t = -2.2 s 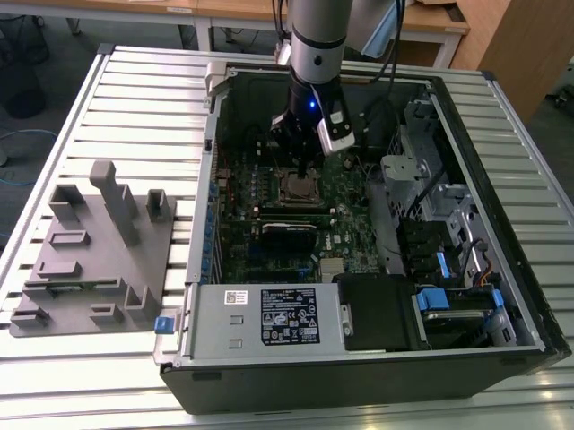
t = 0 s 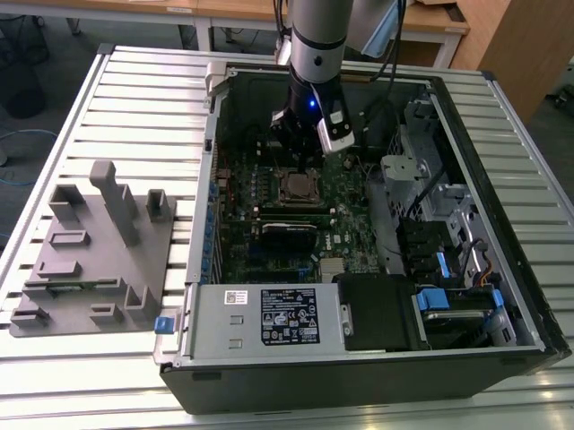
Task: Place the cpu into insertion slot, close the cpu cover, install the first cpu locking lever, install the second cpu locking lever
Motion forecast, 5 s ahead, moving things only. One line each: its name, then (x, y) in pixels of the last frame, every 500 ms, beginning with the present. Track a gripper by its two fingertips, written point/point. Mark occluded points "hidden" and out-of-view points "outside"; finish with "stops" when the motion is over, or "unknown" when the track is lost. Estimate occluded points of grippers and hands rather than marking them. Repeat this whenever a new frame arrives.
black robot gripper: (300, 173)/(303, 169) (300, 173)/(303, 169) (300, 173)/(303, 169) (298, 172)/(301, 169) (295, 171)/(298, 168) (295, 170)/(298, 166) (295, 168)/(298, 165) (295, 167)/(297, 163) stops

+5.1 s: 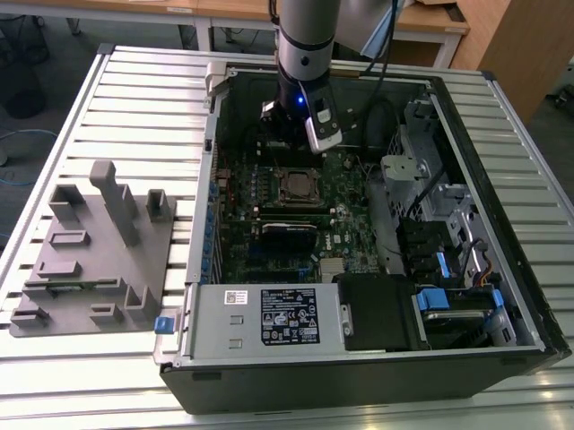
black robot gripper: (293, 164)/(296, 160) (292, 164)/(294, 160) (290, 164)/(293, 160) (290, 164)/(292, 160) (290, 163)/(292, 160) (290, 162)/(292, 159) (290, 161)/(292, 158) (286, 161)/(289, 157) (283, 161)/(285, 157) stops

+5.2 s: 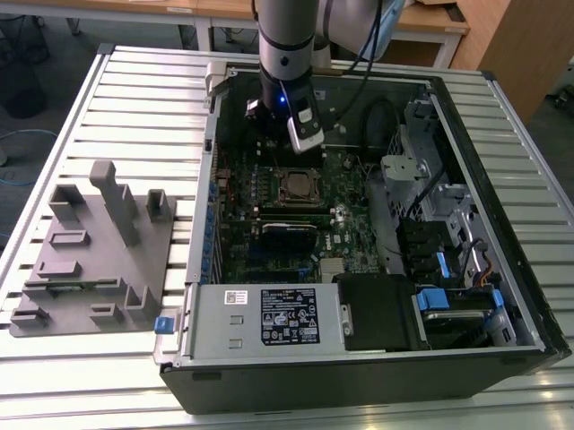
black robot gripper: (278, 159)/(281, 156) (278, 158)/(281, 154) (275, 158)/(278, 154) (271, 158)/(273, 154) (265, 158)/(268, 154) (263, 158)/(265, 154) (260, 158)/(263, 154) (257, 158)/(260, 154) stops

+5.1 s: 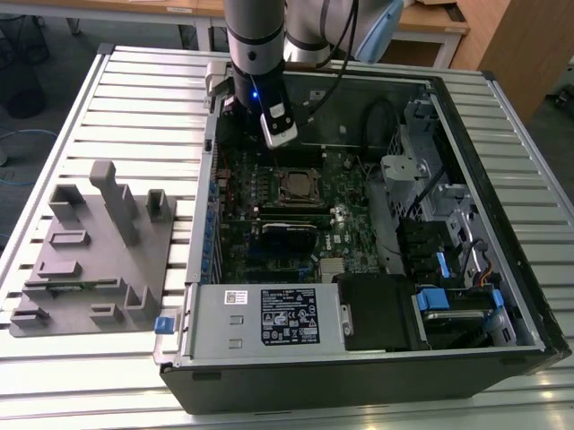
metal cpu locking lever: (274, 159) (274, 159) (274, 159) (274, 159) (274, 159) (275, 158) (279, 156) (284, 158) (291, 160) stops
black robot gripper: (257, 154)/(259, 150) (257, 153)/(259, 150) (257, 153)/(259, 149) (257, 152)/(259, 149) (257, 152)/(259, 149) (260, 152)/(263, 149) (268, 153)/(270, 150) (274, 154)/(277, 151) (279, 155)/(282, 151) (281, 156)/(284, 152) (287, 158)/(290, 154)

